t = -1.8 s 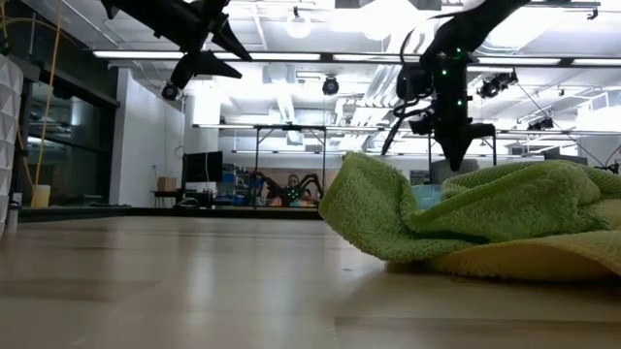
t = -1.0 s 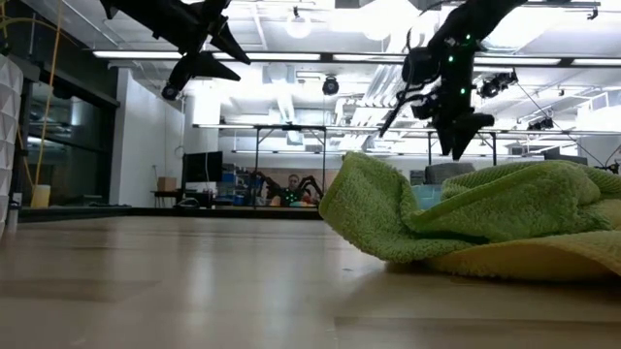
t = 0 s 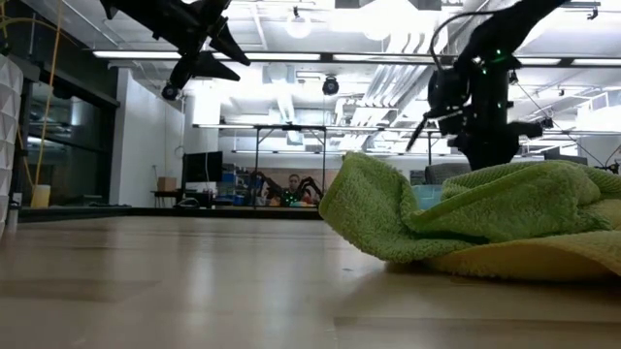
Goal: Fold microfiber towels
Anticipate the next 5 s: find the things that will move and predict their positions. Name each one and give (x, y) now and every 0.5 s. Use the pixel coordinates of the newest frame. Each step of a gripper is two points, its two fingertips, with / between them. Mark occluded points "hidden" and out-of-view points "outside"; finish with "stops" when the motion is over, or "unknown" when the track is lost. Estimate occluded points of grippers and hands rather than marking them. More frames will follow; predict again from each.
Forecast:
robot's right gripper: (492, 187)/(481, 186) (491, 205)/(479, 202) (496, 214)/(478, 208) (496, 225)/(481, 218) (486, 222)/(484, 221) (477, 211)/(477, 211) (474, 193)/(474, 193) (494, 195)/(494, 195) (497, 186)/(497, 186) (490, 185)/(487, 185) (496, 170)/(484, 170)

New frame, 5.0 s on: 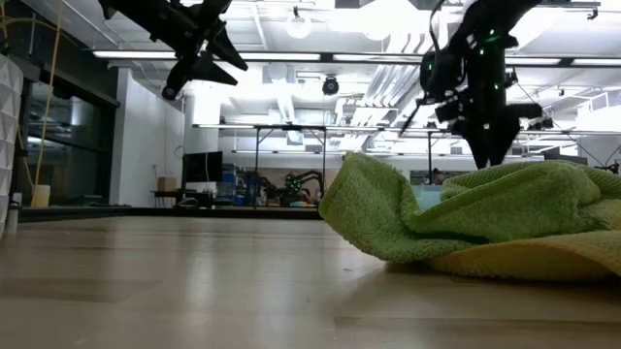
robot's left gripper: (237, 83)/(247, 70) (237, 83)/(247, 70) (238, 83)/(247, 69) (238, 83)/(247, 69) (242, 77)/(249, 65) (270, 79)/(276, 60) (317, 109)/(315, 83) (354, 158)/(376, 108) (355, 162)/(381, 113) (366, 141)/(371, 131) (364, 148)/(375, 127)
robot's right gripper: (496, 170)/(484, 170) (454, 185)/(455, 185) (458, 200)/(458, 200) (433, 203)/(433, 203) (413, 132)/(413, 132) (393, 59)/(393, 59) (414, 61)/(414, 71) (421, 67)/(421, 81) stops

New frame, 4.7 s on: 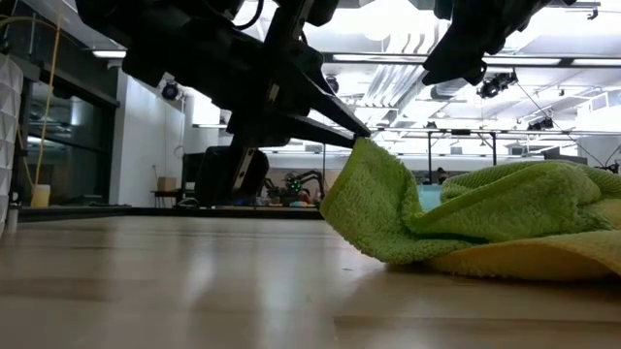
green microfiber towel: (466, 203) (466, 202) (467, 200) (463, 187) (434, 163) (322, 161) (250, 170) (240, 195) (244, 211) (253, 213) (260, 212)
robot's left gripper: (367, 139)/(370, 133) (360, 157)/(379, 118) (407, 163)/(431, 115) (412, 131)/(414, 127) (365, 27)/(365, 27) outside (278, 33)/(278, 33) (201, 114)/(201, 114) (150, 232)/(150, 232) (171, 231)/(171, 231) (181, 230)/(181, 230)
robot's right gripper: (424, 70)/(423, 83) (424, 70)/(423, 84) (425, 72)/(424, 85) (426, 73)/(426, 86) (421, 67)/(421, 81) (393, 23)/(393, 41) (376, 32)/(378, 50) (360, 86)/(364, 100) (339, 141)/(344, 152) (311, 177)/(318, 179) (331, 208)/(331, 208)

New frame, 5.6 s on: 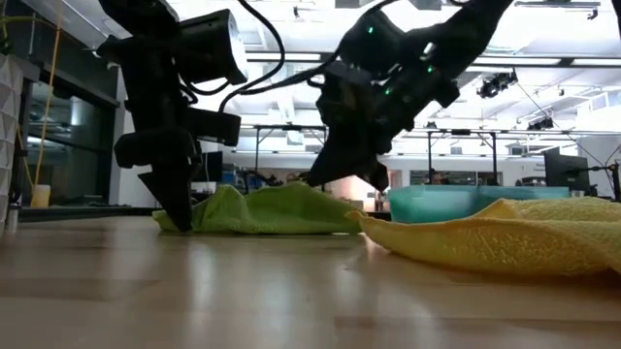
green microfiber towel: (263, 211) (264, 210) (264, 211) (260, 212) (260, 212) (280, 215) (288, 216) (287, 216) (288, 216) (288, 215) (294, 209)
robot's left gripper: (187, 229)/(187, 229) (187, 229)/(187, 229) (190, 228)/(190, 228) (191, 228)/(191, 228) (193, 227)/(193, 227) (198, 226)/(198, 226) (199, 225)/(199, 225) (200, 225)/(200, 225) (205, 223)/(205, 223) (203, 224)/(203, 224) (196, 226)/(196, 226)
robot's right gripper: (310, 183)/(310, 183) (331, 181)/(331, 181) (312, 209)/(312, 209) (342, 226)/(342, 226) (318, 209)/(318, 209) (340, 230)/(340, 230) (334, 207)/(334, 207) (333, 229)/(329, 232) (335, 231)/(331, 232) (333, 226)/(332, 226) (337, 189)/(336, 191)

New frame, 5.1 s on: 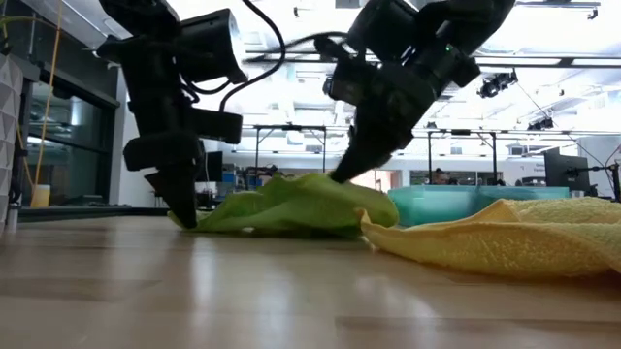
green microfiber towel: (295, 207) (301, 199) (300, 190) (287, 177) (267, 156) (262, 150) (258, 171) (252, 192) (250, 197) stops
robot's left gripper: (192, 226)/(192, 226) (186, 227)/(186, 227) (174, 217)/(174, 217) (194, 146)/(194, 146) (191, 94)/(191, 94) (184, 91)/(184, 91) (178, 127)/(178, 127) (126, 194)/(126, 194) (123, 185)/(123, 185) (168, 177)/(168, 177) (181, 172)/(181, 172)
robot's right gripper: (336, 182)/(335, 183) (343, 146)/(343, 148) (344, 131)/(344, 131) (343, 105)/(343, 105) (343, 80)/(343, 80) (350, 64)/(350, 64) (362, 118)/(362, 118) (379, 153)/(379, 153) (387, 156)/(387, 156) (368, 175)/(368, 175) (367, 187)/(367, 187)

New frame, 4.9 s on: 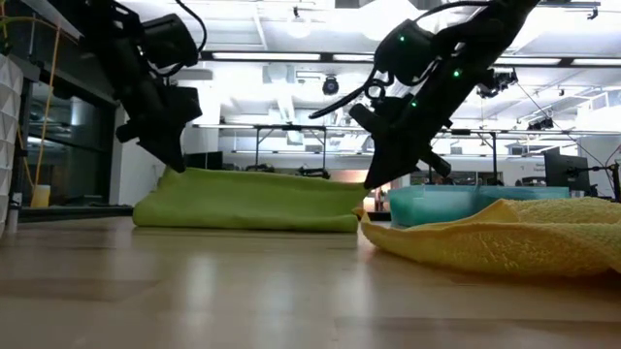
green microfiber towel: (252, 201) (252, 203) (259, 202) (252, 216) (250, 220) (250, 220) (250, 220) (250, 220) (250, 220) (249, 220) (255, 221)
robot's left gripper: (181, 172)/(181, 172) (179, 180)/(179, 180) (185, 174)/(186, 174) (182, 168)/(188, 170) (183, 171)/(187, 169) (163, 200)/(162, 200) (150, 221)/(143, 226) (159, 201)/(150, 207) (159, 212)/(146, 218) (147, 226)/(139, 230) (146, 230)/(145, 231)
robot's right gripper: (367, 188)/(367, 188) (367, 187)/(367, 187) (368, 187)/(369, 187) (361, 179)/(375, 185) (357, 147)/(366, 154) (374, 172)/(381, 179) (367, 166)/(373, 174) (359, 159)/(366, 168) (359, 159)/(366, 168) (354, 166)/(359, 175) (345, 203)/(346, 203)

